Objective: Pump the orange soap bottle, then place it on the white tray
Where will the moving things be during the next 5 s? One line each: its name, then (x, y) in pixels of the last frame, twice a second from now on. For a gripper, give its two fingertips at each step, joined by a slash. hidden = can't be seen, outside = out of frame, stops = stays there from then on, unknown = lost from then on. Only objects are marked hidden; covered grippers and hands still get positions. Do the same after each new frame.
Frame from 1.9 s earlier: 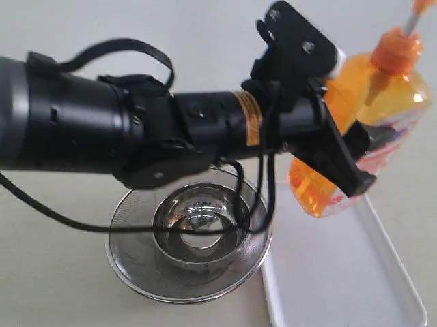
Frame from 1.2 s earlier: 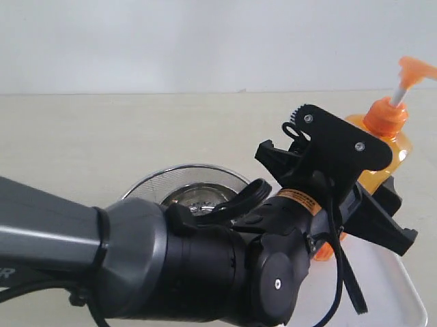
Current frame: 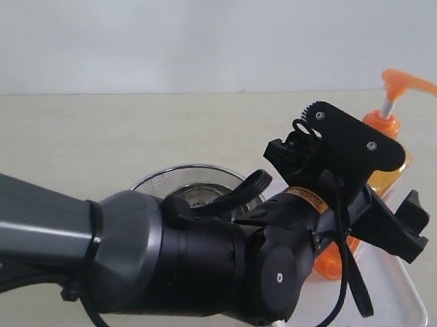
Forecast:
orange soap pump bottle: (355, 196) (355, 196) (355, 196) (355, 196) (355, 196) (354, 195) (353, 195) (359, 197) (367, 200) stops
robot's left gripper: (335, 148)/(418, 199) (309, 71)/(411, 111) (296, 75)/(338, 94) (288, 85)/(292, 89) (253, 146)/(255, 149) (282, 143)/(283, 145) (297, 152)/(298, 154) (326, 179)/(327, 181) (336, 187)/(337, 190) (341, 200)/(342, 203) (343, 204)/(344, 207)
robot's right gripper: outside outside outside outside outside (432, 186)/(432, 186) (406, 180)/(406, 180) (412, 174)/(412, 174) (412, 169)/(412, 169) (414, 167)/(414, 167) (416, 166)/(416, 166)

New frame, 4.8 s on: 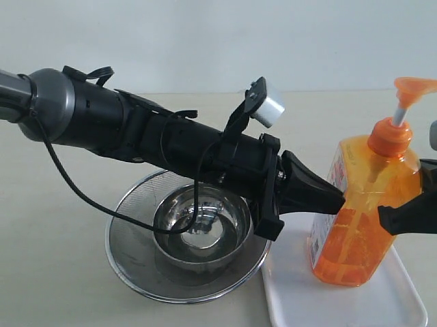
robot's left gripper: (344, 203)/(345, 206) (344, 211)/(345, 214) (341, 203)/(342, 206) (345, 210)/(347, 213) (264, 126)/(265, 128) (154, 14)/(156, 16) (153, 14)/(155, 16) (153, 14)/(155, 16) (152, 13)/(154, 15) stops
robot's right gripper: (415, 167)/(415, 167) (415, 165)/(415, 165) (416, 164)/(416, 164) (424, 160)/(424, 160) outside outside outside outside outside outside outside

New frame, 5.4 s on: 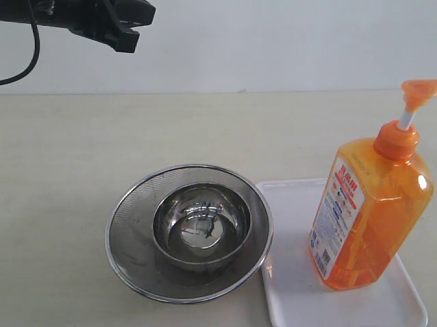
robot's left gripper: (150, 11)/(152, 13) (150, 11)/(152, 13) (150, 11)/(152, 13) (148, 10)/(151, 12) outside outside outside outside outside outside outside

